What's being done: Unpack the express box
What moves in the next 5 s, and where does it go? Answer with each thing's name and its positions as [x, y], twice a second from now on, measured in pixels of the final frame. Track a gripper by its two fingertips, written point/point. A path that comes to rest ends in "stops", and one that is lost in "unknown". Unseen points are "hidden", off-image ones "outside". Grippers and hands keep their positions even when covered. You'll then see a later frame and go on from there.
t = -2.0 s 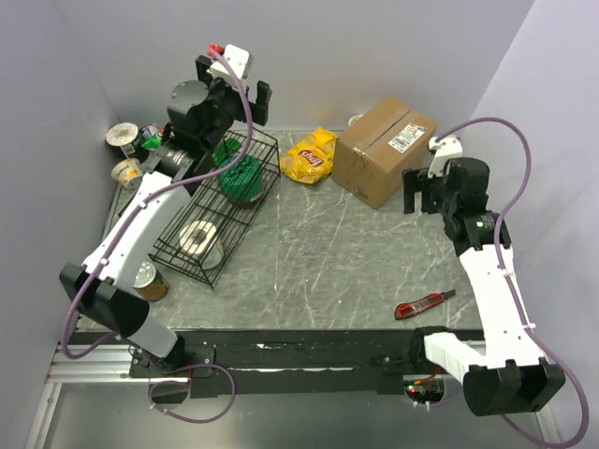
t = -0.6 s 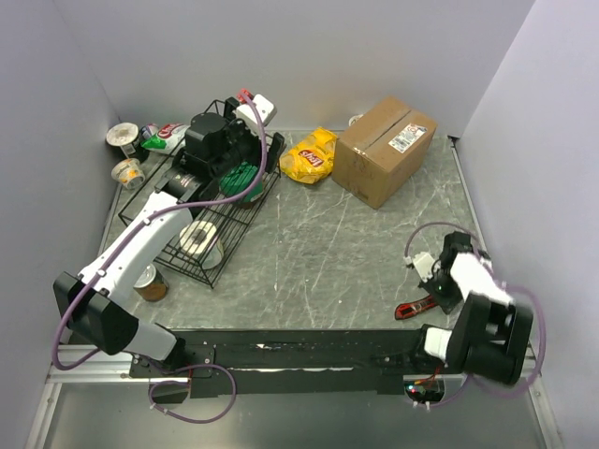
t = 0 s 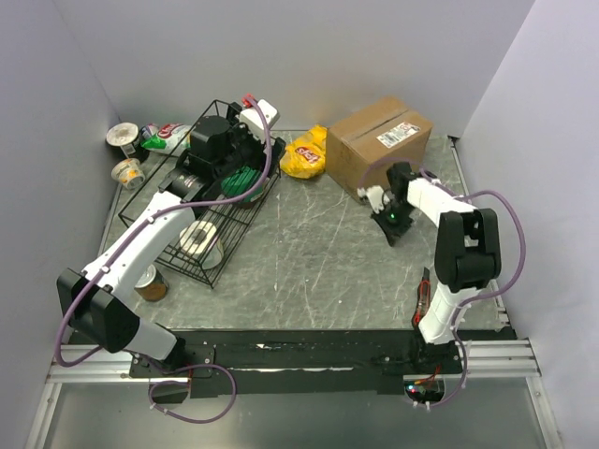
red and black utility knife: [422, 298] [422, 300] [414, 297] [399, 287] [375, 273] [351, 260] [337, 255] [320, 221] [317, 210] [314, 201] [313, 194]
robot's left gripper: [257, 127]/[285, 150] [255, 132]/[283, 155] [256, 138]/[283, 161] [252, 139]/[279, 162] [249, 147]/[275, 170] [251, 147]/[277, 170] [257, 149]/[282, 173] [293, 155]/[309, 176] [305, 170]/[311, 190] [304, 174]/[307, 190] [307, 177]/[308, 186]
robot's right gripper: [392, 245]/[392, 245] [422, 284]/[447, 278] [418, 298]/[437, 293] [388, 284]/[395, 277] [337, 263]/[349, 244] [347, 269]/[358, 253] [348, 267]/[352, 256] [346, 227]/[351, 213] [340, 220]/[344, 206] [329, 203]/[333, 188] [326, 193]/[330, 179]

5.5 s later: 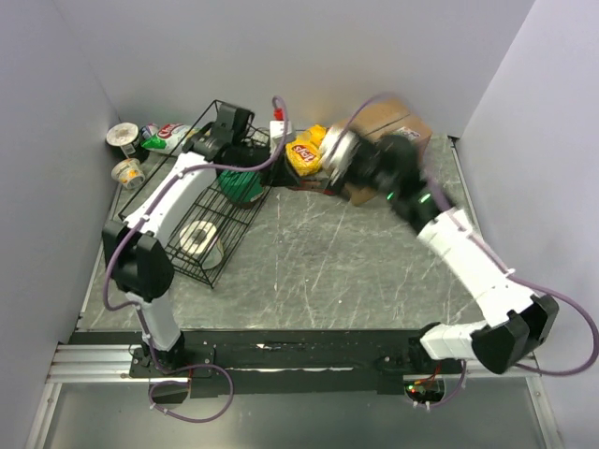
cardboard express box: [377, 151] [377, 151] [377, 151] [377, 151] [377, 151] [377, 151] [377, 151] [377, 151] [377, 151] [372, 152] [365, 162]
red and black utility knife: [312, 187] [316, 147] [320, 141] [320, 141] [322, 140] [355, 133] [465, 120] hidden hidden hidden hidden
robot's left gripper: [301, 181]/[301, 183] [297, 148]/[297, 150] [307, 145]/[307, 147] [310, 143]/[310, 146] [311, 144]/[310, 146] [309, 126]/[315, 144] [319, 107]/[340, 120] [304, 119]/[329, 127] [297, 139]/[322, 146] [297, 142]/[322, 146] [291, 145]/[315, 150]
robot's right gripper: [325, 179]/[342, 146] [334, 170]/[341, 152] [329, 152]/[330, 138] [322, 150]/[323, 137] [321, 143]/[322, 138] [354, 122]/[358, 120] [464, 121]/[471, 122] [447, 134]/[453, 134] [454, 112]/[460, 112] [431, 123]/[437, 123] [418, 144]/[423, 142]

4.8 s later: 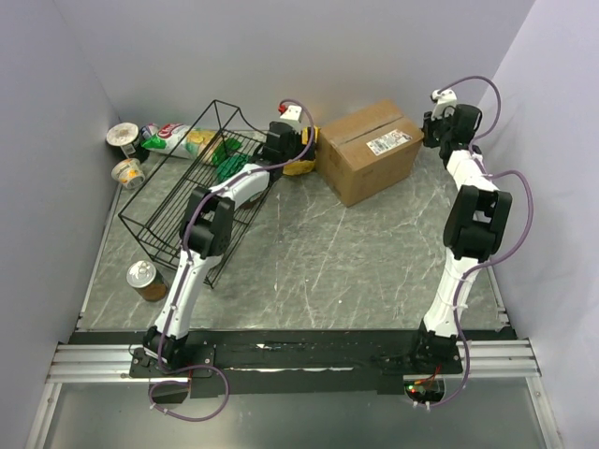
cardboard express box: [369, 152] [353, 190] [345, 222] [347, 230] stops
red and black utility knife: hidden hidden hidden [436, 214] [429, 167] [385, 145] [347, 175] [335, 179] [332, 179] [328, 178] [327, 179]
black wire rack: [203, 198] [180, 205] [166, 215] stops
green round container: [240, 181] [225, 194] [216, 208] stops
white paper roll: [201, 244] [174, 256] [154, 268] [150, 271] stops
brown can with silver lid: [148, 281] [136, 291] [121, 305] [116, 309] [116, 309] hidden hidden hidden [116, 309] stops
robot's left gripper: [292, 142]/[316, 146] [284, 156]/[307, 163] [276, 174]/[300, 181] [283, 181]/[307, 190] [290, 137]/[314, 151] [288, 125]/[303, 152] [281, 191]/[298, 202] [278, 199]/[297, 204] [284, 201]/[301, 206] stops
robot's right gripper: [420, 132]/[425, 131] [405, 174]/[410, 172] [391, 233]/[397, 231] [419, 228]/[425, 226] [440, 163]/[446, 160] [389, 138]/[392, 133] [355, 169]/[357, 164] [338, 171]/[341, 165] [333, 178]/[335, 172] [328, 174]/[330, 169] [328, 176]/[330, 171]

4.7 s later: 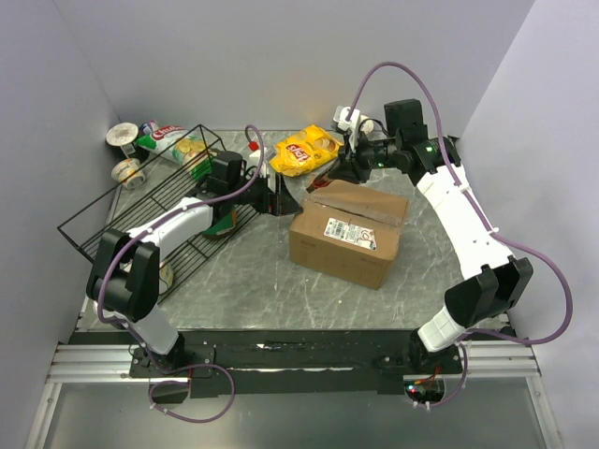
red and black utility knife: [327, 178] [327, 180] [327, 181] [324, 181] [325, 183] [330, 186] [342, 183] [345, 179] [341, 175] [340, 170] [341, 163]
robot's left gripper: [286, 205]/[302, 210] [286, 205]/[302, 209] [286, 204]/[302, 209] [286, 205]/[302, 209] [286, 205]/[302, 209] [286, 203]/[303, 208] [286, 203]/[303, 208] [289, 181]/[303, 199] [321, 169]/[324, 189] [329, 172]/[329, 187] [334, 178]/[334, 182]
robot's right gripper: [328, 174]/[329, 169] [328, 177]/[329, 172] [327, 178]/[329, 172] [325, 179]/[327, 174] [326, 181]/[328, 175] [336, 185]/[338, 179] [350, 182]/[352, 176] [350, 181]/[352, 175] [347, 170]/[348, 163] [340, 174]/[342, 168] [339, 172]/[343, 160]

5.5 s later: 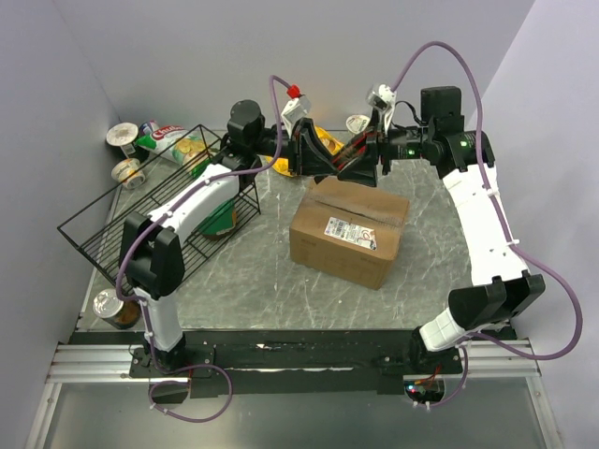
red and black utility knife: [342, 157] [342, 157] [344, 153] [340, 155] [333, 159] [327, 166] [327, 172] [326, 175] stops
robot's left gripper: [341, 168]/[340, 172] [340, 171]/[339, 175] [327, 158]/[330, 171] [294, 187]/[304, 197] [294, 203]/[304, 209] stops
robot's right gripper: [337, 175]/[343, 154] [335, 165]/[337, 156] [338, 153]/[341, 148] [333, 154]/[335, 149] [328, 162]/[330, 158] [319, 170]/[321, 165] [320, 176]/[322, 171] [319, 177]/[321, 172] stops

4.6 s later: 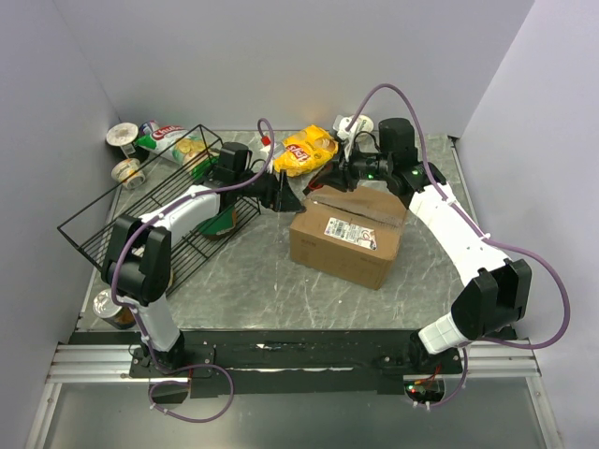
red and black utility knife: [323, 176] [323, 177] [323, 175] [323, 174] [324, 176] [325, 176] [327, 176] [330, 176] [334, 178] [337, 179] [352, 190]
robot's right gripper: [316, 179]/[318, 173] [316, 179]/[318, 174] [317, 180]/[320, 174] [316, 176]/[318, 171] [316, 179]/[319, 173] [317, 178]/[319, 172] [320, 179]/[323, 173] [326, 178]/[328, 173] [330, 181]/[333, 175] [333, 181]/[336, 175] [348, 191]/[352, 185]

